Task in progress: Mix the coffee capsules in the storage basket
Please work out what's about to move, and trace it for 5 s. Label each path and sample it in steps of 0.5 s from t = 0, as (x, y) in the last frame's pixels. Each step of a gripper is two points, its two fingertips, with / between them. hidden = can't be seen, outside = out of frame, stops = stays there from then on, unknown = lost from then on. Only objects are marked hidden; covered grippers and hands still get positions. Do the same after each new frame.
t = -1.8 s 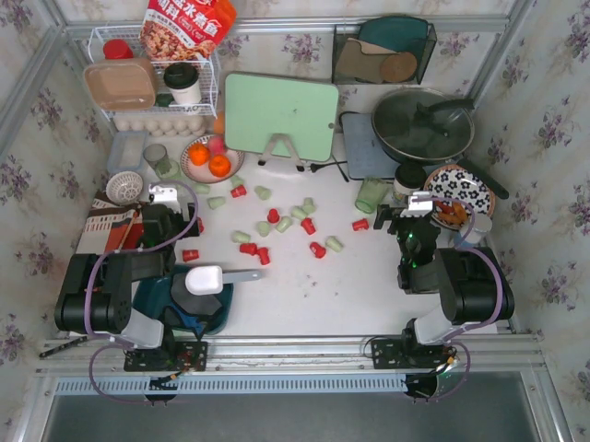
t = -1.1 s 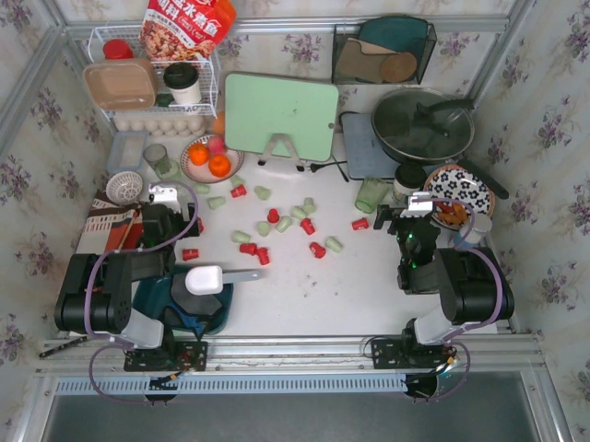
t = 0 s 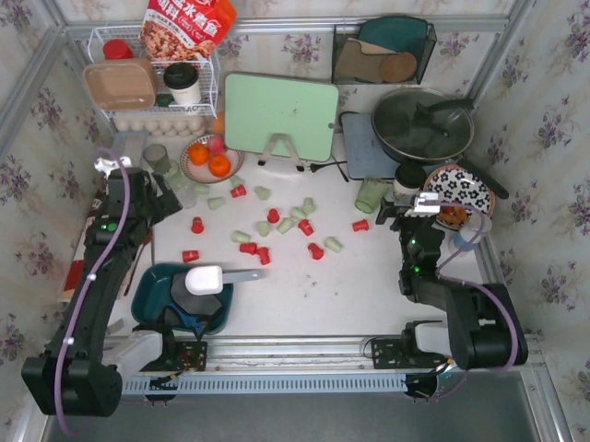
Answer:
white plastic scoop: (218, 279) (218, 279) (216, 280) (215, 280) (214, 281) (217, 265) (236, 242) (260, 228) (266, 230) (270, 232) (272, 231)
robot's left gripper: (141, 216)/(173, 201) (143, 251)/(173, 233) (167, 269)/(192, 258) (178, 280)/(193, 276) (181, 276)/(188, 275) (184, 265)/(184, 265) (209, 235)/(209, 235) (246, 209)/(246, 209) (244, 212)/(244, 212) (249, 212)/(249, 212) (252, 212)/(252, 212)
robot's right gripper: (384, 197)/(416, 198) (370, 190)/(403, 190) (341, 197)/(373, 190) (336, 196)/(369, 189) (335, 197)/(367, 190) (335, 195)/(367, 188) (334, 193)/(365, 184) (318, 224)/(341, 205) (296, 247)/(311, 220) (281, 248)/(294, 225) (280, 250)/(290, 233)

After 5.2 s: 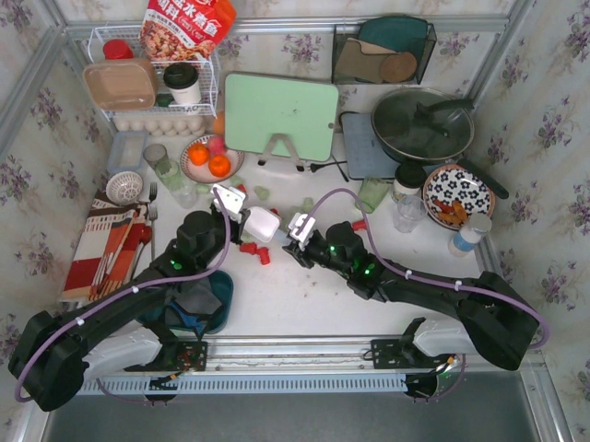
white plastic scoop: (272, 230) (277, 224) (367, 191) (418, 214) (419, 239) (425, 256) stops
robot's left gripper: (250, 211)/(250, 211) (222, 202)/(244, 209) (186, 207)/(221, 204) (187, 208)/(222, 205) (185, 209)/(220, 205) (183, 208)/(219, 205) (184, 209)/(219, 206) (185, 210)/(220, 206) (185, 209)/(220, 206) (149, 267)/(181, 249) (161, 283)/(185, 269)
robot's right gripper: (283, 246)/(287, 238) (288, 240)/(294, 233) (358, 212)/(368, 212) (400, 225)/(407, 230) (402, 250)/(408, 256) (402, 248)/(420, 269) (403, 218)/(429, 239) (371, 210)/(404, 218) (326, 228)/(357, 220) (310, 231)/(339, 219) (309, 232)/(338, 220)

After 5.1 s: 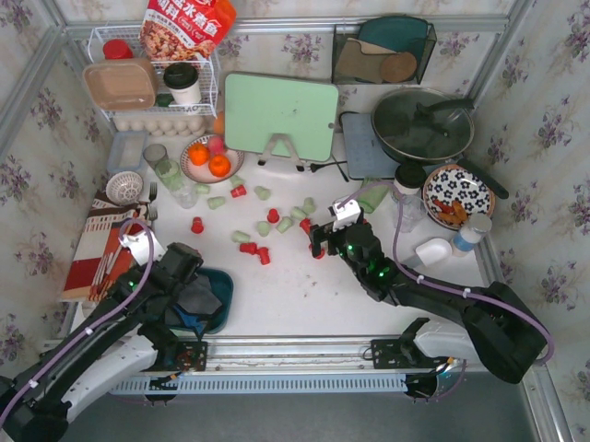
grey and blue cloth: (194, 304) (194, 304) (197, 293) (207, 267) (235, 240) (269, 234) (278, 236) (292, 235) (338, 230) (408, 233) (439, 249)
robot's left gripper: (162, 284)/(186, 270) (179, 285)/(182, 283) (194, 264)/(194, 264) (194, 238)/(194, 238) (239, 214)/(239, 214) (265, 215)/(265, 215) (276, 216)/(276, 216) (242, 209)/(258, 219) (168, 228)/(202, 237) (161, 248)/(197, 261) (163, 251)/(198, 265)
robot's right gripper: (309, 232)/(338, 220) (309, 233)/(338, 221) (308, 233)/(337, 221) (303, 237)/(331, 222) (288, 233)/(312, 207) (268, 241)/(286, 210) (265, 230)/(275, 216) (289, 214)/(289, 214) (332, 202)/(332, 202) (420, 199)/(420, 199) (462, 220)/(462, 220)

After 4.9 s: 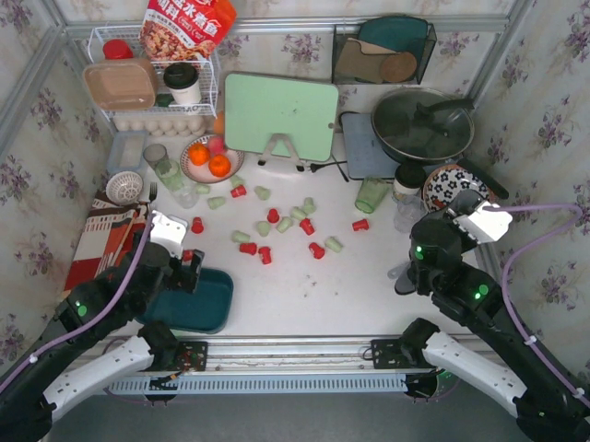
grey and blue cloth: (439, 244) (441, 265) (443, 286) stops
teal storage basket: (183, 298) (183, 298) (183, 298) (183, 298) (183, 298) (183, 298) (183, 298) (176, 291) (167, 282) (158, 267) (169, 251)
red coffee capsule: (190, 255) (190, 255) (190, 255) (190, 255) (190, 255) hidden hidden hidden hidden (195, 253) (206, 249)
robot's left gripper: (163, 251)/(199, 265) (163, 251)/(198, 265) (162, 252)/(198, 266) (162, 252)/(197, 266) (161, 252)/(197, 264) (166, 266)/(203, 264) (173, 268)/(202, 253) (185, 272)/(201, 260) (189, 267)/(189, 266) (185, 251)/(185, 251) (200, 243)/(201, 243)
robot's right gripper: (459, 212)/(459, 212) (472, 256)/(472, 256) (457, 245)/(468, 267) (475, 210)/(497, 243) (409, 186)/(439, 199) (324, 223)/(353, 216) (317, 249)/(344, 237) (310, 250)/(336, 237) stops

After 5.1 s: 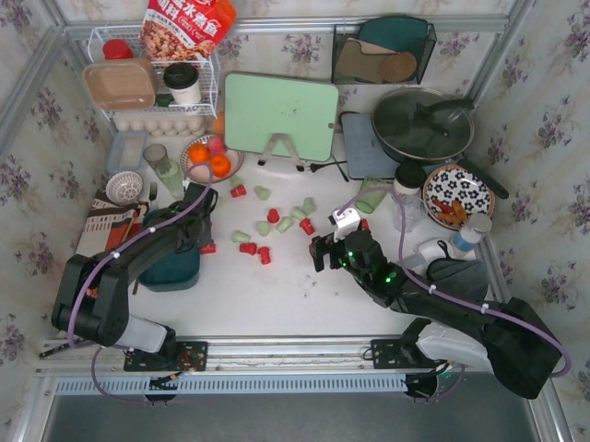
teal storage basket: (171, 250) (196, 242) (197, 255) (202, 245) (207, 232) (210, 224) (210, 225) (216, 224) (250, 206) (272, 196) (267, 192)
green drinking glass: (371, 194) (371, 194) (371, 194) (371, 194) (371, 194) (371, 194) (371, 194) (371, 194) (379, 193) (382, 197) (377, 199)
red coffee capsule: (207, 249) (235, 244) (238, 244) (239, 244) (239, 244) (239, 244) (239, 244) (239, 244) hidden (239, 244) (239, 244)
red coffee capsule: (360, 225) (360, 225) (360, 225) (360, 225) (360, 225) (356, 224) (333, 223) (301, 220) stops
robot's left gripper: (202, 243)/(202, 243) (228, 238)/(229, 238) (226, 244)/(227, 244) (228, 230)/(229, 230) (230, 223)/(231, 223) (236, 226)/(237, 226) (237, 227)/(238, 227) (239, 226)/(240, 226) (271, 205)/(272, 205) (295, 193)/(296, 193) (289, 189)/(290, 189)
robot's right gripper: (310, 249)/(336, 237) (310, 251)/(336, 239) (309, 253)/(335, 240) (313, 247)/(341, 235) (352, 216)/(381, 222) (350, 215)/(374, 224) (319, 218)/(342, 223) (290, 208)/(315, 208) (334, 190)/(361, 192) (345, 212)/(373, 217) (298, 244)/(324, 246)

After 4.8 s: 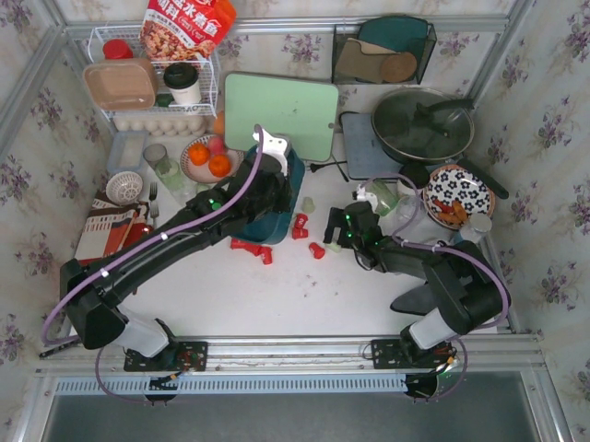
teal storage basket: (267, 194) (266, 189) (318, 210) (336, 235) (346, 250) (342, 250) (340, 250) (340, 250) (343, 233) (346, 218) (347, 212)
red coffee capsule: (317, 250) (292, 250) stops
green coffee capsule: (334, 244) (311, 246) hidden hidden (308, 246) stops
robot's left gripper: (291, 191)/(292, 191) (292, 185)/(293, 185) (345, 198)/(345, 198) (372, 226)/(373, 226) (361, 238)/(373, 237) (353, 218)/(380, 219) (295, 208)/(320, 215) (249, 219)/(274, 230) (217, 236)/(244, 244) (202, 240)/(230, 247) (184, 242)/(212, 248)
robot's right gripper: (325, 232)/(353, 235) (294, 237)/(321, 239) (366, 205)/(399, 215) (413, 197)/(444, 216) (413, 205)/(445, 223) (410, 205)/(443, 222) (375, 223)/(407, 231) (355, 239)/(381, 241) (378, 225)/(378, 225) (367, 204)/(367, 203) (361, 193)/(380, 190)

